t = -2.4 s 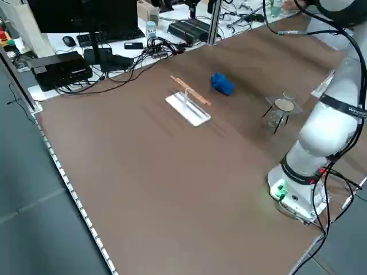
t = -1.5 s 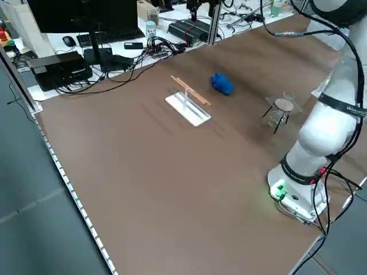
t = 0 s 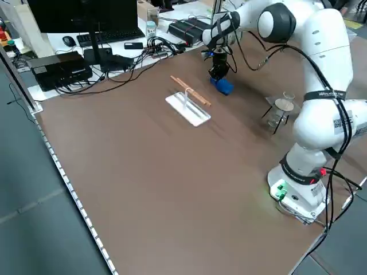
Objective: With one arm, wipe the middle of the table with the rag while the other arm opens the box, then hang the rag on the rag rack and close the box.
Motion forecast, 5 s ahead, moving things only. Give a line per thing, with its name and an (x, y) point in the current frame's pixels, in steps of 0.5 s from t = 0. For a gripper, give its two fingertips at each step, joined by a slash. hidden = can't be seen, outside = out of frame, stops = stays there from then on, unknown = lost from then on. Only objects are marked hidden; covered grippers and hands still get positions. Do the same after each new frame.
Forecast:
blue rag: (222, 84) (235, 75) (245, 69) (253, 67) (258, 65) (253, 69) (247, 72) (244, 73) (243, 72) (257, 69) (261, 68)
black robot gripper: (214, 80)/(217, 79) (229, 69)/(232, 68) (240, 64)/(243, 63) (248, 62)/(251, 61) (253, 61)/(256, 60) (247, 65)/(250, 64) (241, 69)/(244, 68) (237, 70)/(240, 69) (237, 67)/(240, 66) (252, 64)/(255, 63) (257, 63)/(260, 63)

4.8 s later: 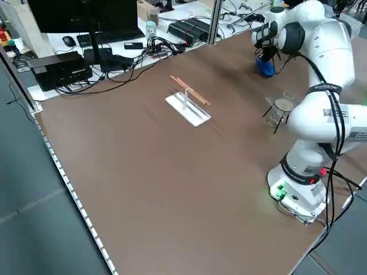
blue rag: (265, 67) (256, 70) (246, 73) (235, 73) (219, 69) (204, 66) (193, 73) (187, 79) stops
black robot gripper: (261, 62)/(264, 61) (250, 66)/(253, 65) (239, 70)/(242, 69) (227, 69)/(230, 69) (213, 62)/(216, 61) (198, 55)/(202, 54) (187, 63)/(190, 62) (179, 71)/(184, 70) (176, 74)/(185, 72) (173, 76)/(186, 74) outside

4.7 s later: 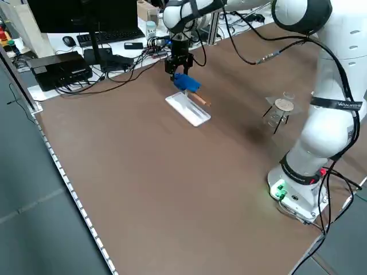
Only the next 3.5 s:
black robot gripper: (172, 77)/(186, 75) outside outside outside outside (203, 7)/(221, 4) stops

